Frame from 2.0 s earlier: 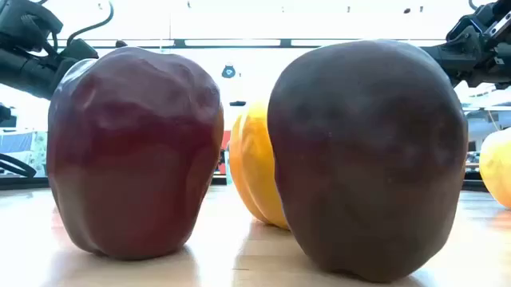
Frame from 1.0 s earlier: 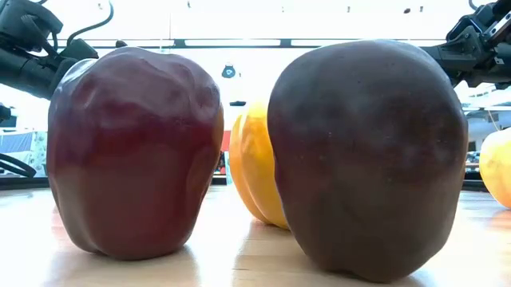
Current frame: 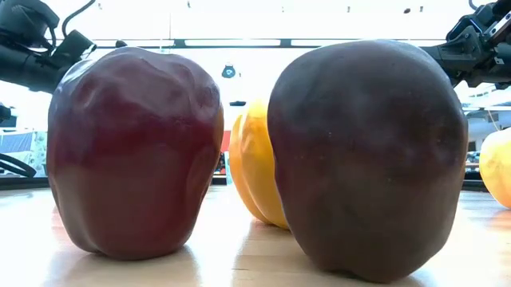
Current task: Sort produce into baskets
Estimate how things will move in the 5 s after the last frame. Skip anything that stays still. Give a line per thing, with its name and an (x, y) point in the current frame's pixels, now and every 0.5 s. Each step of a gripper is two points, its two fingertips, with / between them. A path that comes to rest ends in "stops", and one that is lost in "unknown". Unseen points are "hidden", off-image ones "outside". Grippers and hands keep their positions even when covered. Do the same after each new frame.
yellow bell pepper with green stem: (509, 167) (509, 167) (509, 167) (509, 167) (509, 167) (509, 167) (509, 167) (509, 167) (508, 168) (502, 168) (496, 168)
robot's left gripper: (136, 103)/(136, 103) (141, 80)/(141, 78) (150, 70)/(150, 68) (166, 4)/outside (166, 28)/(165, 23) (170, 82)/(171, 75) (200, 68)/(201, 60) (205, 83)/(205, 76) (211, 85)/(212, 80) (218, 73)/(220, 68) (217, 79)/(219, 75)
robot's right gripper: (413, 52)/(411, 55) (410, 49)/(407, 52) (406, 48)/(406, 50) (384, 34)/(384, 34) (359, 52)/(360, 53) (392, 79)/(393, 81) (494, 47)/(491, 67) outside/(509, 112) outside (465, 96)/(465, 96) (394, 62)/(394, 70)

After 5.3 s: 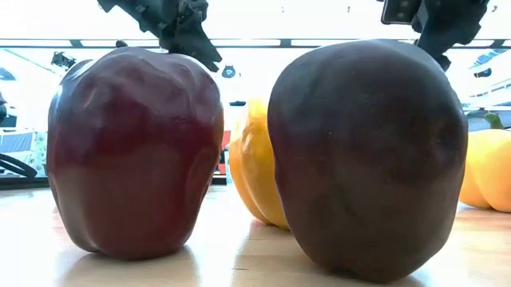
yellow bell pepper with green stem: (492, 168) (492, 168) (492, 168) (492, 168) (473, 168) (454, 168) hidden (296, 52) (268, 42) (251, 65) hidden
robot's left gripper: (218, 72)/(220, 61) (202, 105)/(202, 84) (180, 137)/(179, 120) (186, 126)/(190, 105) (194, 122)/(203, 93) (223, 95)/(230, 52) (267, 44)/(268, 4) (274, 50)/(280, 11) (278, 57)/(282, 14) (254, 76)/(265, 49) (189, 123)/(206, 118)
robot's right gripper: (414, 65)/(405, 87) (380, 40)/(388, 79) (501, 51)/(464, 84) outside/(484, 123) outside/(453, 144) (460, 146)/(403, 150) (366, 74)/(351, 90) (309, 27)/(307, 52) (282, 20)/(282, 45) (309, 49)/(323, 79) (320, 51)/(337, 81)

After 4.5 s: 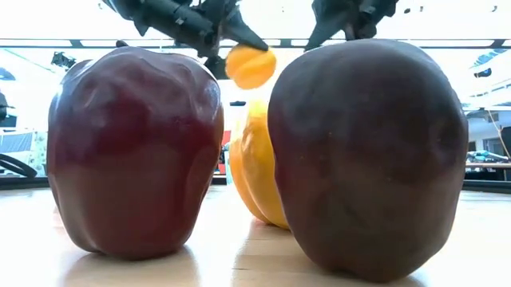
tall yellow bell pepper: (281, 163) (281, 163) (281, 163) (281, 163) (281, 163) (281, 163) (281, 163) (281, 163) (279, 163) (277, 163) (274, 148)
robot's left gripper: (254, 76)/(265, 49) (189, 123)/(206, 118) (165, 151)/(189, 146) (190, 128)/(207, 121) (219, 78)/(230, 62) (218, 43)/(210, 14) (237, 22)/outside (197, 56)/outside (165, 79)/(135, 27) (149, 104)/(120, 70) (149, 110)/(122, 82)
robot's right gripper: (309, 49)/(323, 79) (320, 51)/(337, 81) (320, 54)/(341, 83) (316, 72)/(338, 97) (308, 76)/(340, 106) (310, 55)/(332, 107) (315, 19)/(331, 84) (290, 63)/(294, 92) (283, 72)/(286, 93) (274, 74)/(277, 93) (272, 93)/(273, 103)

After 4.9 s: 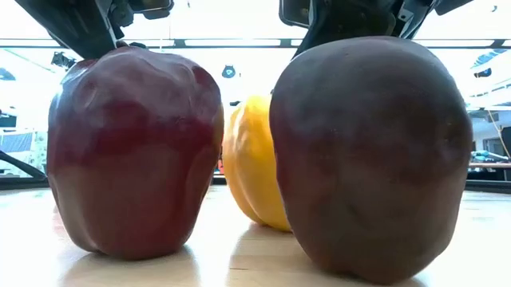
tall yellow bell pepper: (275, 163) (267, 88) (264, 36) (270, 15) (264, 23) (247, 41) hidden hidden hidden hidden hidden
robot's left gripper: (147, 110)/(121, 80) (187, 97)/(177, 73) (241, 58)/(240, 7) (276, 32)/outside (276, 32)/outside (217, 79)/(232, 69) (178, 118)/(197, 116) (154, 139)/(178, 136) (166, 127)/(189, 122) (214, 88)/(229, 76) (210, 64)/(218, 56)
robot's right gripper: (274, 94)/(275, 111) (243, 17)/(244, 21) outside outside outside outside (316, 7)/(322, 27) (303, 38)/(315, 54) (297, 82)/(309, 91) (302, 110)/(307, 115) (298, 94)/(303, 100)

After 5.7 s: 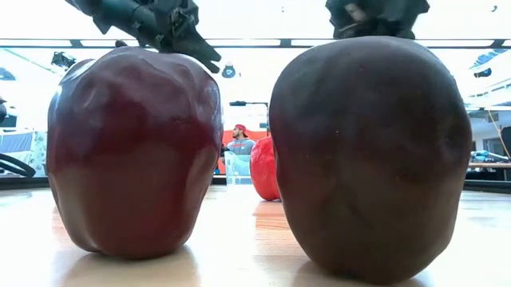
robot's left gripper: (220, 69)/(221, 58) (245, 69)/(245, 56) (250, 68)/(251, 52) (251, 65)/(256, 50) (251, 66)/(256, 50) (251, 66)/(255, 51) (244, 81)/(248, 68) (225, 82)/(230, 71) (222, 87)/(228, 69) (204, 99)/(204, 78) (159, 124)/(148, 106)
robot's right gripper: (357, 89)/(364, 95) (402, 108)/(440, 113) (408, 142)/(455, 140) (422, 160)/(456, 163) (453, 128)/(460, 135) (460, 169)/(469, 175) (427, 162)/(439, 169) (312, 101)/(329, 115) (277, 103)/(294, 116) (263, 102)/(281, 119) (264, 78)/(278, 99)

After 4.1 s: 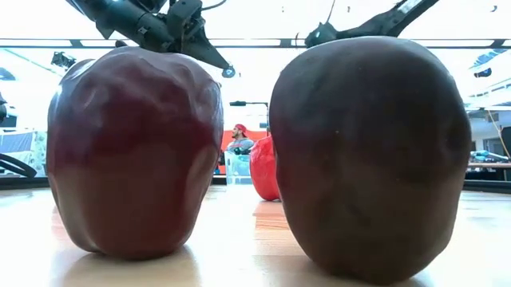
red bell pepper: hidden hidden hidden hidden hidden (244, 128) (250, 145) (246, 154) (246, 171) stops
robot's left gripper: (222, 87)/(228, 67) (186, 104)/(182, 81) (153, 133)/(139, 118) (157, 158)/(142, 152) (181, 142)/(176, 137) (245, 120)/(253, 119) (241, 153)/(253, 152) (240, 141)/(252, 140) (215, 132)/(224, 128) (191, 81)/(199, 73) (108, 113)/(112, 103)
robot's right gripper: (274, 113)/(293, 126) (263, 90)/(279, 109) (262, 76)/(277, 98) (256, 64)/(269, 92) (264, 46)/(279, 77) (289, 18)/(304, 49) (309, 26)/(327, 49) (315, 25)/(332, 47) (315, 25)/(331, 47) (310, 18)/(327, 38) (309, 19)/(328, 39)

